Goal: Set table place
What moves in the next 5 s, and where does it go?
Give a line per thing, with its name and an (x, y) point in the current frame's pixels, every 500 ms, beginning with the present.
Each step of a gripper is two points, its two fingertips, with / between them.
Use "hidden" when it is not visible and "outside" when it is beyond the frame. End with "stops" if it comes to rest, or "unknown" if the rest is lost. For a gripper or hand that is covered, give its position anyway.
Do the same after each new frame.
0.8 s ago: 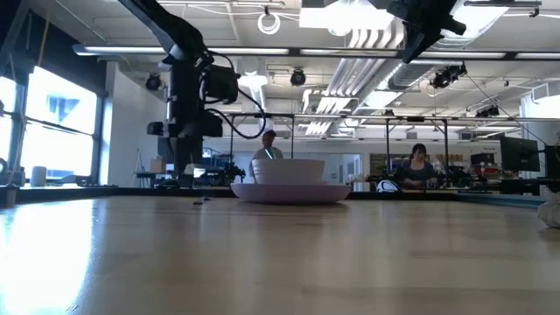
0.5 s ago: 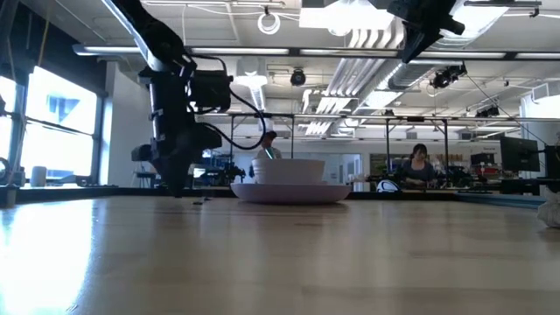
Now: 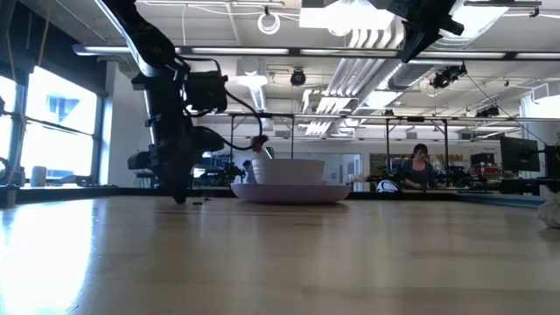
robot's left gripper: (184, 203)/(184, 203) (194, 202)/(194, 202) (190, 194)/(190, 194) (197, 182)/(197, 182) (195, 196)/(195, 196) (209, 186)/(209, 186) (198, 189)/(198, 189) (204, 197)/(204, 197) (210, 196)/(210, 196) (205, 173)/(205, 173) (200, 85)/(200, 85)
robot's right gripper: (404, 62)/(404, 62) (404, 62)/(404, 62) (404, 62)/(404, 62) (403, 61)/(403, 61) (401, 60)/(401, 60) (401, 60)/(401, 60) (401, 60)/(401, 60) (401, 60)/(401, 60) (401, 60)/(401, 60) (400, 59)/(400, 59) (417, 38)/(417, 38)

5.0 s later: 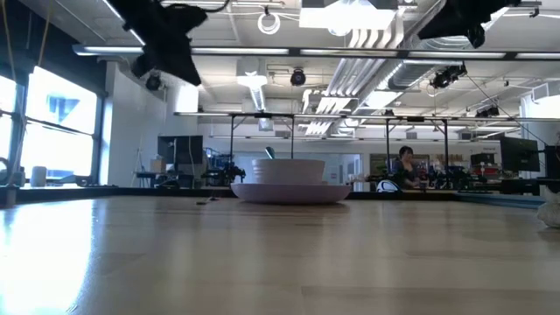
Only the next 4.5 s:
robot's left gripper: (200, 85)/(200, 85) (181, 83)/(181, 83) (158, 77)/(158, 77) (138, 67)/(138, 67) (139, 76)/(139, 76) stops
robot's right gripper: (417, 38)/(417, 38) (424, 50)/(424, 50) (428, 44)/(428, 44) (422, 70)/(422, 70) (420, 100)/(420, 100) (422, 111)/(422, 111) stops

